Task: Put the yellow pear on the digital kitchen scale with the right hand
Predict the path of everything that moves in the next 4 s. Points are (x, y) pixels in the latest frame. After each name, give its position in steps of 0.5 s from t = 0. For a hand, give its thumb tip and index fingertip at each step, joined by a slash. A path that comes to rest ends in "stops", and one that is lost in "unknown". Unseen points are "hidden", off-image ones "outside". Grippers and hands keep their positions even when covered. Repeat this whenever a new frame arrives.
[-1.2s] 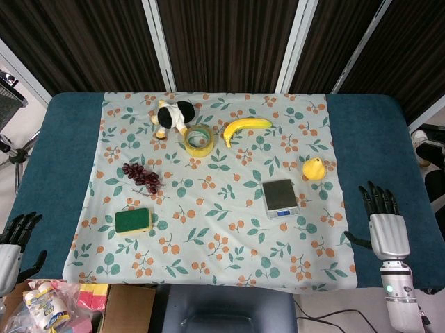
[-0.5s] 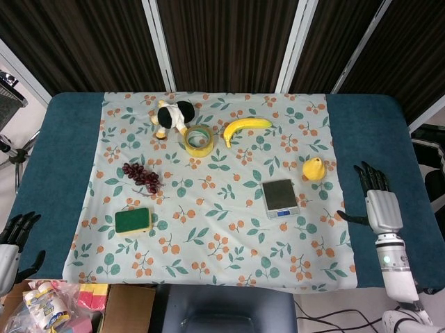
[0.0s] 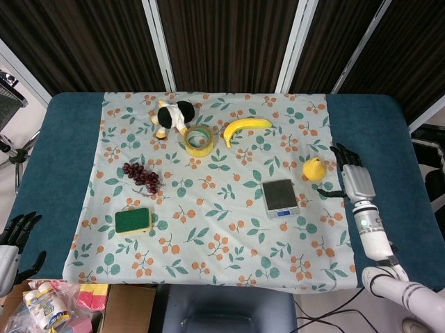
yellow pear: (314, 169) (314, 169) (314, 169) (312, 168) (293, 178) (284, 191) (285, 195) stops
right robot hand: (318, 190)/(330, 147) (310, 180)/(324, 142) (308, 181)/(318, 153) (305, 179)/(316, 156) (289, 190)/(296, 165) (280, 203)/(283, 177) (284, 209)/(284, 175) (293, 214)/(295, 171) (341, 222)/(359, 177)

